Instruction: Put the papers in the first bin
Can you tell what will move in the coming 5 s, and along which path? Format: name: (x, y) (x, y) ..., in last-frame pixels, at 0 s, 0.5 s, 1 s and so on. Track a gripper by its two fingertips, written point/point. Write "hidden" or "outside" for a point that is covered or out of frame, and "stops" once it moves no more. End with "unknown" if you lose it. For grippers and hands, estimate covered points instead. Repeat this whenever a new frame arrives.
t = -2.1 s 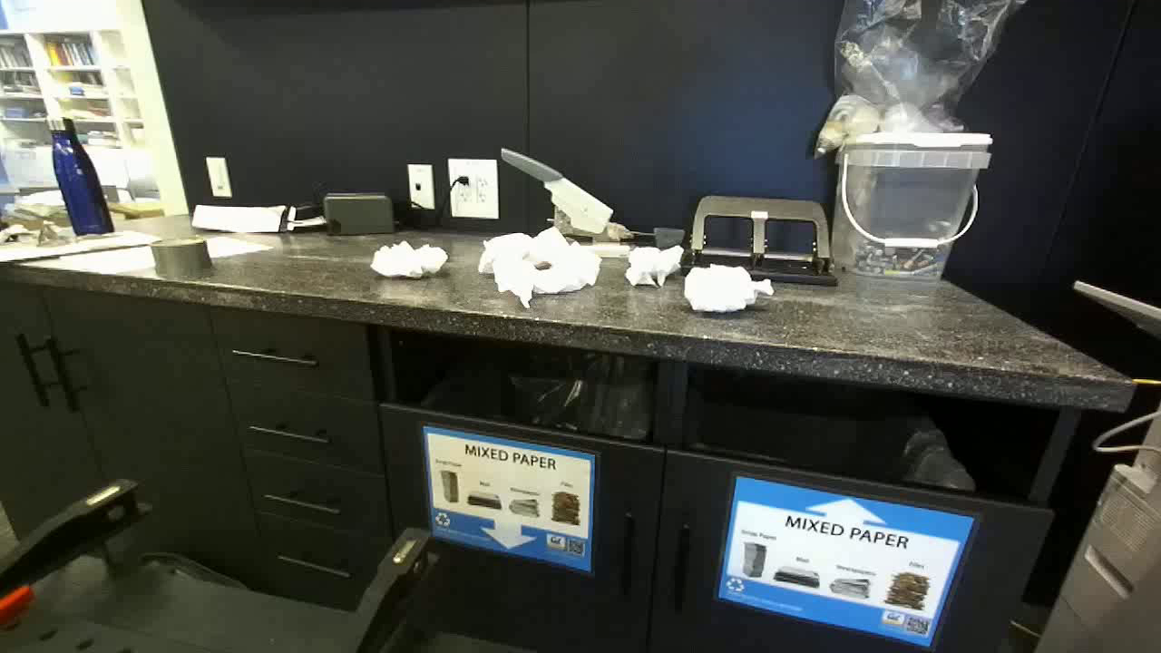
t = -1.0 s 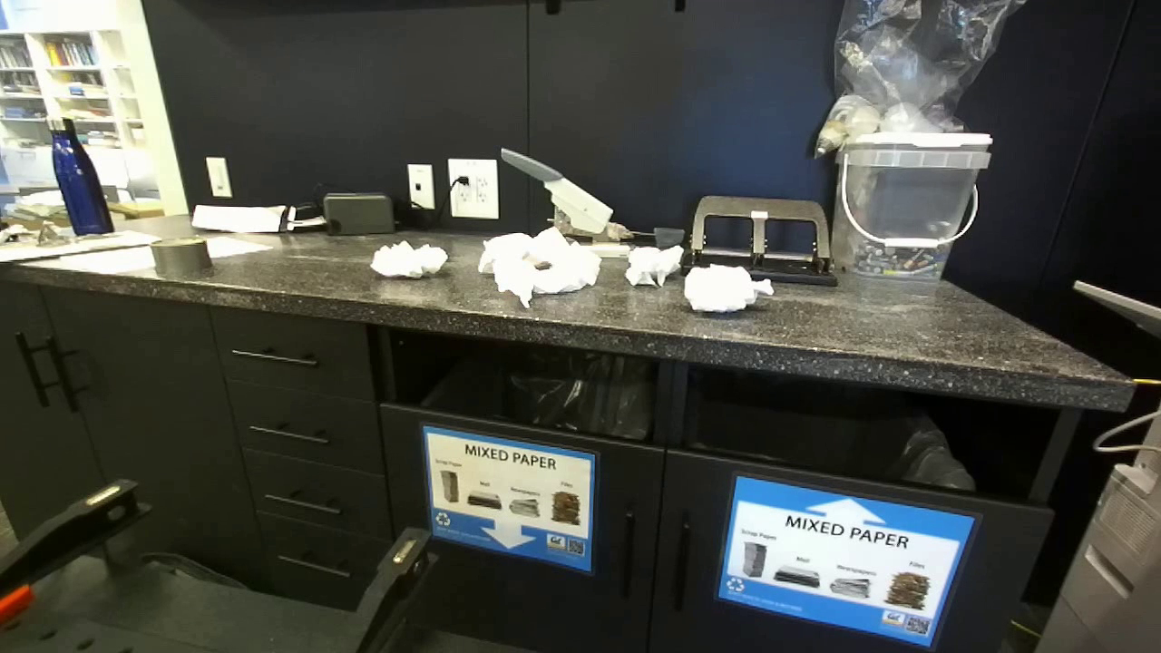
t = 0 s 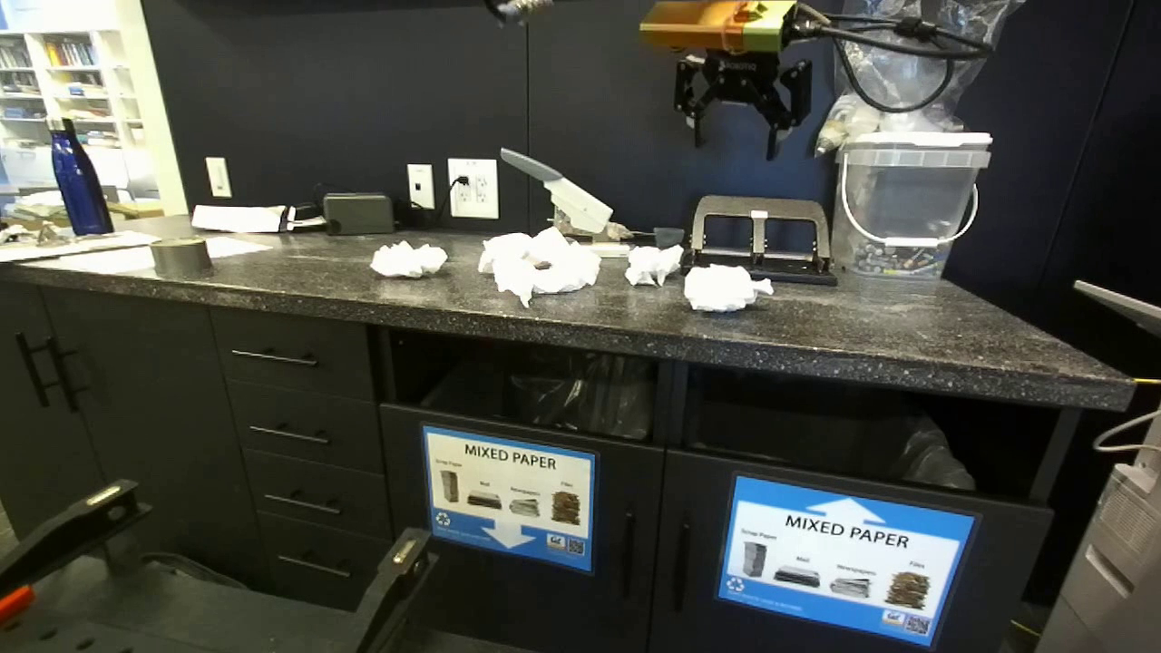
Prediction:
crumpled white paper ball: (724, 288) (724, 288) (724, 288) (723, 289) (721, 291) (727, 295) (773, 302) (842, 301) (881, 373) (911, 442) (847, 451)
gripper: (778, 155)/(710, 145) (813, 240)/(754, 223) (777, 260)/(724, 238) (764, 287)/(711, 265) (763, 304)/(717, 284) (752, 305)/(735, 299) (792, 309)/(779, 306) (851, 304)/(835, 301) (914, 369)/(897, 366) (909, 439)/(895, 438) (842, 439)/(831, 440)

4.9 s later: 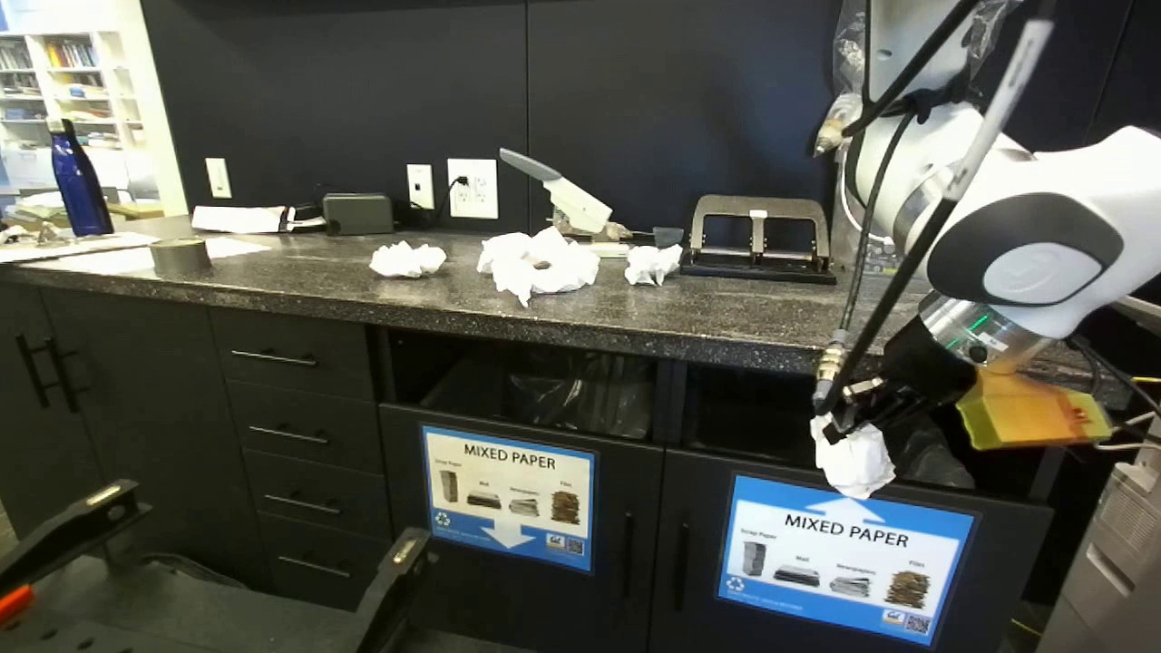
crumpled white paper ball: (851, 452) (825, 448) (821, 433) hidden hidden hidden hidden hidden hidden hidden hidden
gripper: (850, 442)/(839, 442) (830, 437)/(818, 436) (832, 426)/(821, 423) (811, 425)/(801, 423) (796, 405)/(786, 402) (832, 418)/(790, 407) (900, 427)/(833, 416) (1010, 420)/(916, 412) (982, 399)/(881, 397) (818, 315)/(738, 321) (669, 206)/(604, 210)

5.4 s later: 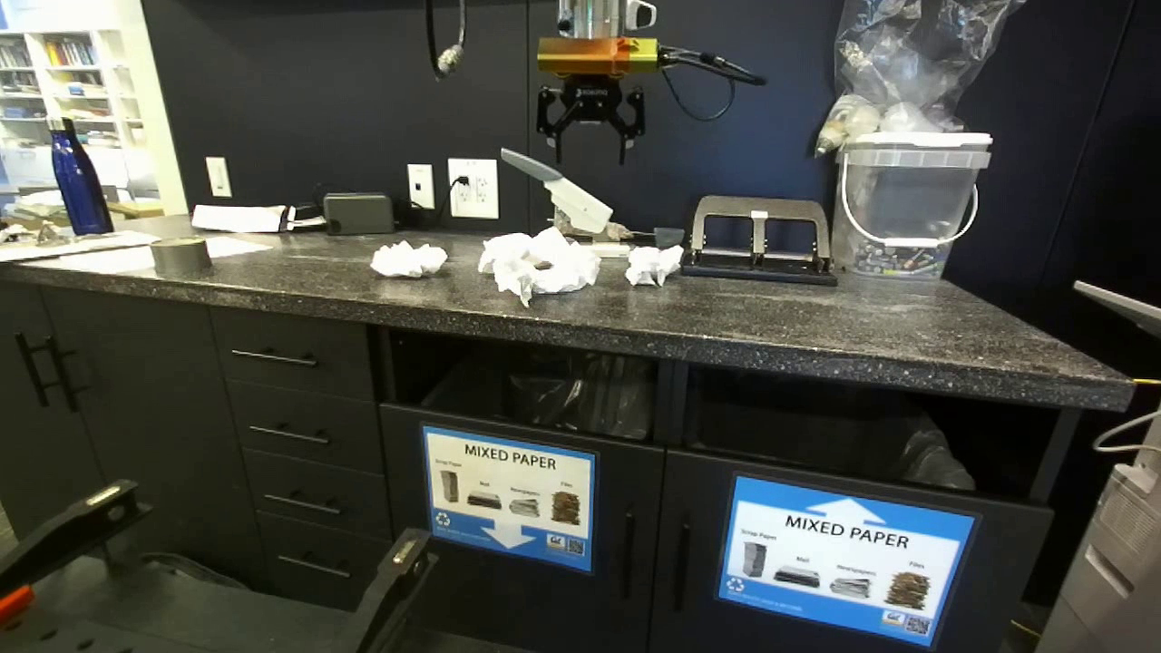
gripper: (627, 162)/(569, 162) (657, 189)/(605, 188) (689, 232)/(638, 233) (694, 254)/(642, 253) (693, 276)/(642, 273) (681, 284)/(657, 284) (672, 278)/(659, 277) (679, 267)/(636, 267) (675, 258)/(626, 259) (676, 260)/(636, 263) (666, 263)/(654, 264)

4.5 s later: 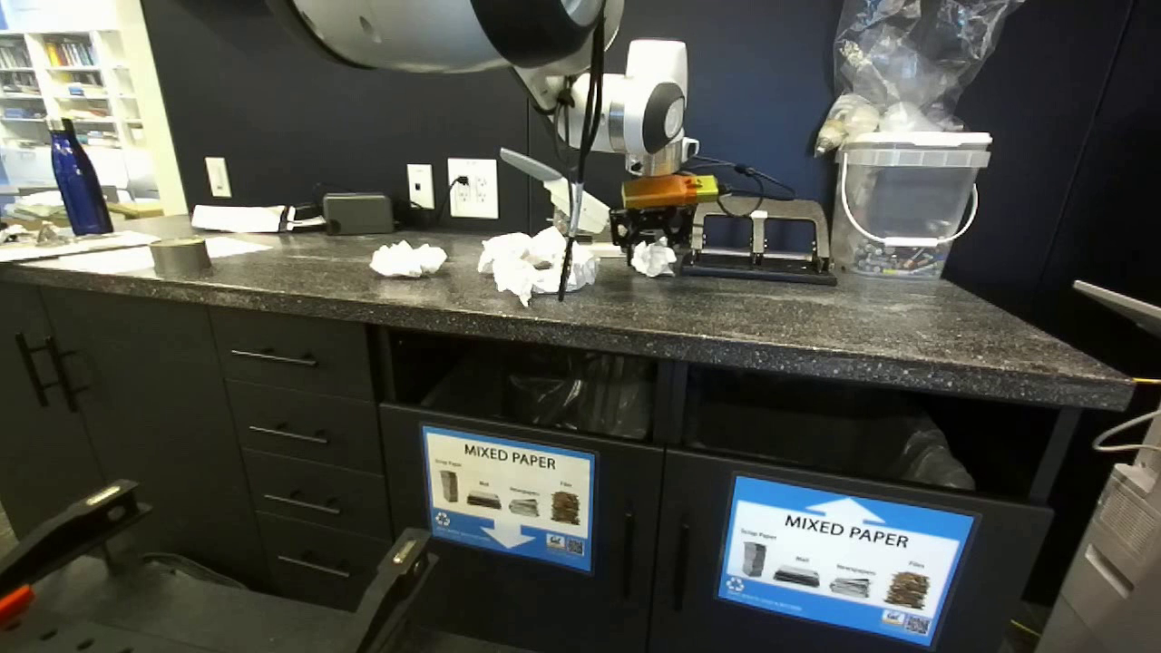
small crumpled white paper: (653, 259) (650, 259) (667, 264) (700, 268) (758, 279) (807, 310) (839, 389) (869, 471) (885, 524) (854, 467) (837, 421)
gripper: (675, 260)/(638, 264) (666, 263)/(655, 264) (671, 270)/(665, 271) (721, 275)/(716, 276) (779, 287)/(773, 287) (834, 325)/(826, 324) (861, 368)/(851, 365) (887, 469)/(875, 466) (914, 559)/(905, 557) (865, 492)/(856, 492) (851, 452)/(843, 451)

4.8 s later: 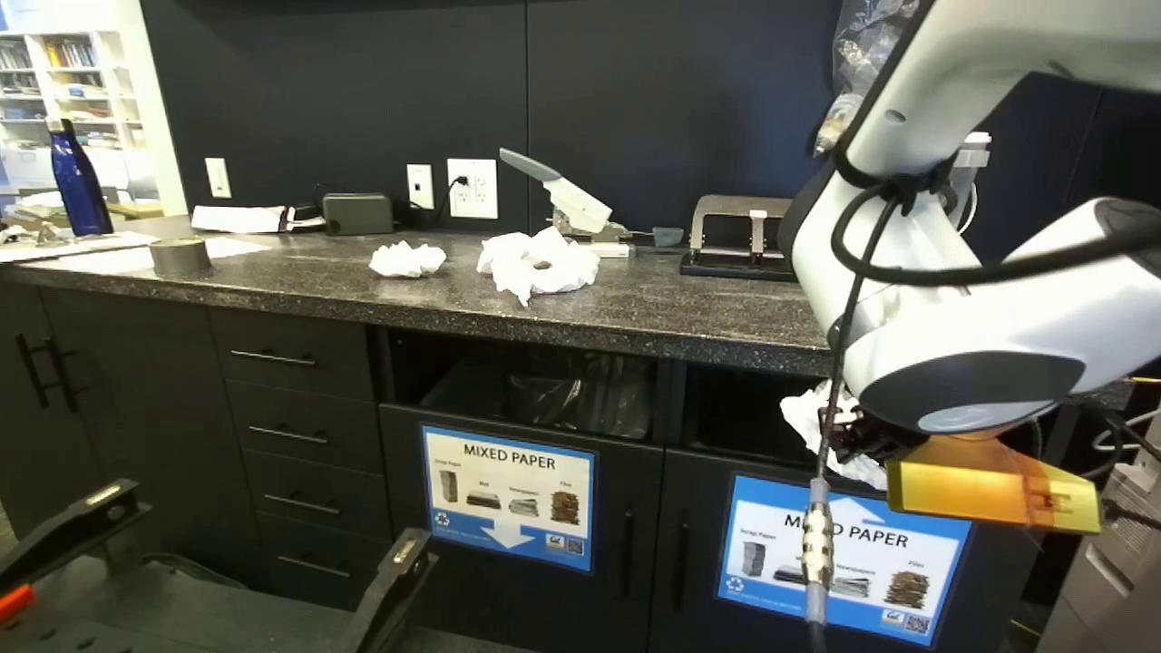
small crumpled white paper: (836, 434) (839, 403) (837, 407) (831, 438) (835, 426) hidden hidden hidden hidden hidden hidden
gripper: (858, 458)/(849, 457) (836, 444)/(828, 443) (844, 449)/(836, 448) (844, 455)/(836, 454) (835, 442)/(828, 441) (853, 443)/(820, 437) (920, 458)/(845, 450) (957, 464)/(870, 456) (905, 465)/(813, 445) (812, 365)/(723, 348) (656, 235)/(580, 225)

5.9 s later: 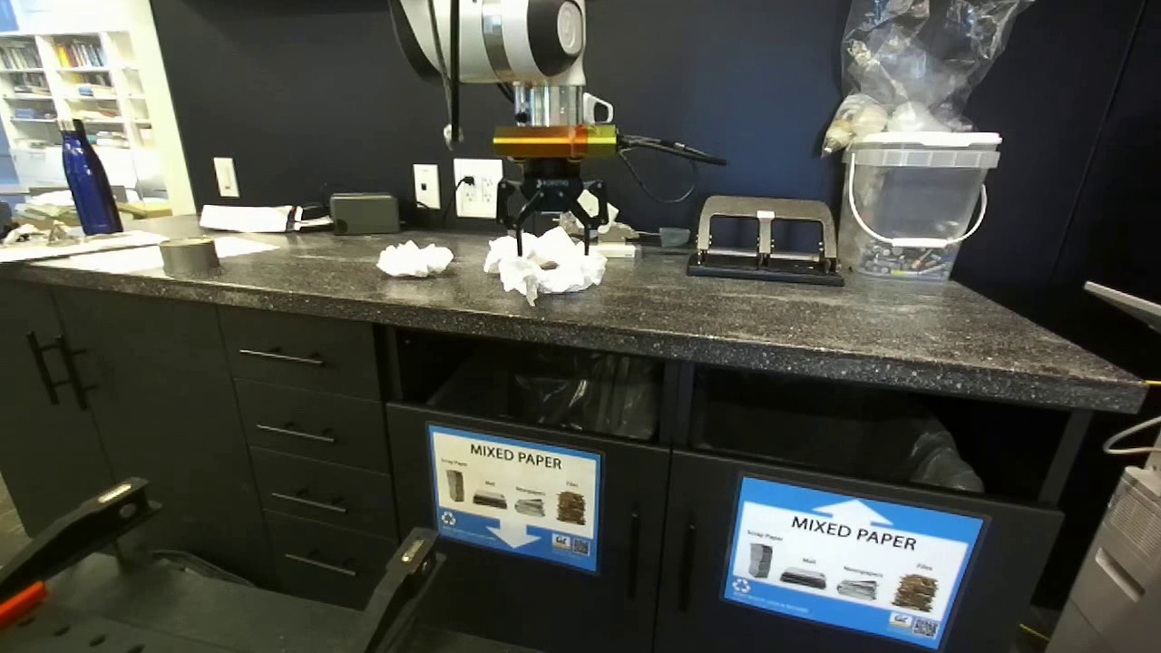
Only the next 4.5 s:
long crumpled white paper: (550, 270) (551, 270) (549, 270) (544, 270) (539, 270) (547, 270) (567, 268) (593, 267) (651, 272) (713, 279)
gripper: (585, 253)/(525, 254) (588, 267)/(531, 266) (577, 269)/(520, 264) (563, 283)/(507, 276) (554, 297)/(498, 289) (548, 298)/(511, 294) (538, 296)/(531, 295) (577, 300)/(567, 301) (631, 310)/(619, 311) (705, 336)/(689, 336)

